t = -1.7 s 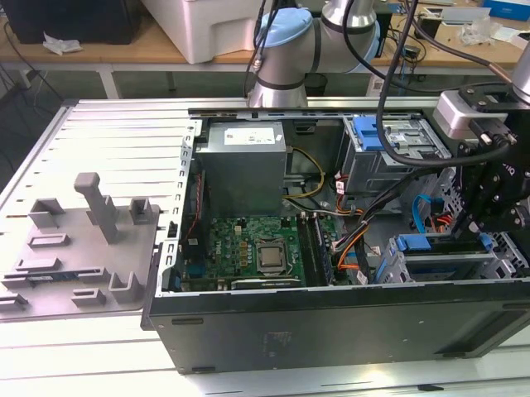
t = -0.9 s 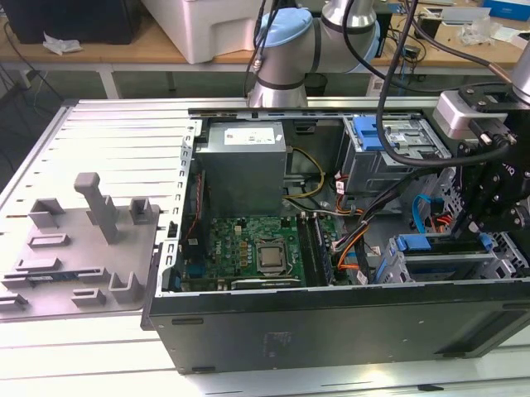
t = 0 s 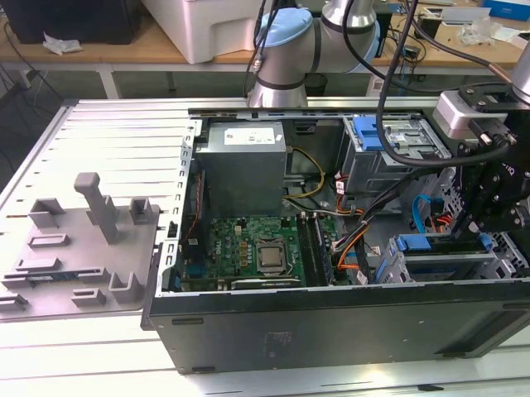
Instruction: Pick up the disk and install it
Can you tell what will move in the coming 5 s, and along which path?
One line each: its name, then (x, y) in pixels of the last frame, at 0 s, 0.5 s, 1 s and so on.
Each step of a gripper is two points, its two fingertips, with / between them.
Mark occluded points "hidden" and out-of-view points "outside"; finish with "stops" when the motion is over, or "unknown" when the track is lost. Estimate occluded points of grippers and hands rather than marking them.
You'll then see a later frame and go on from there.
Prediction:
gripper: (461, 232)/(464, 236) (458, 228)/(465, 240) (457, 225)/(467, 242) (460, 221)/(470, 238) (465, 213)/(475, 230) (467, 204)/(477, 221) (467, 199)/(478, 216) stops

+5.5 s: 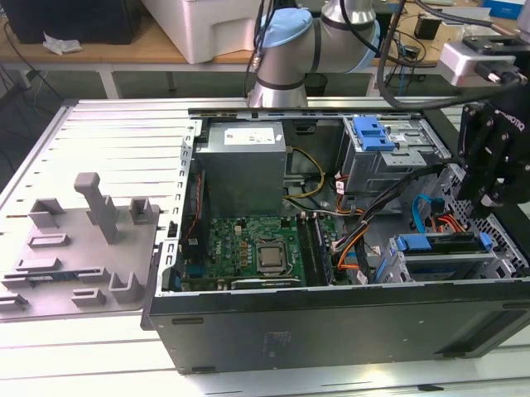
gripper: (466, 198)/(477, 214) (460, 192)/(471, 207) (446, 193)/(457, 207) (443, 194)/(453, 208) (438, 195)/(449, 208) (438, 198)/(449, 211) (437, 198)/(448, 211) (435, 196)/(446, 208) (436, 199)/(447, 211) stops

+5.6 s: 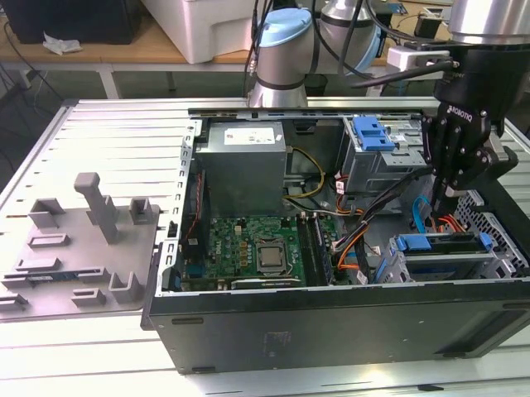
gripper: (440, 204)/(445, 210) (441, 206)/(444, 209) (442, 206)/(445, 209) (446, 206)/(449, 209) (449, 210)/(452, 213) (448, 214)/(451, 217) (447, 214)/(450, 218) (445, 211)/(448, 215) (445, 211)/(448, 215) (447, 214)/(449, 218) (449, 216)/(451, 219)

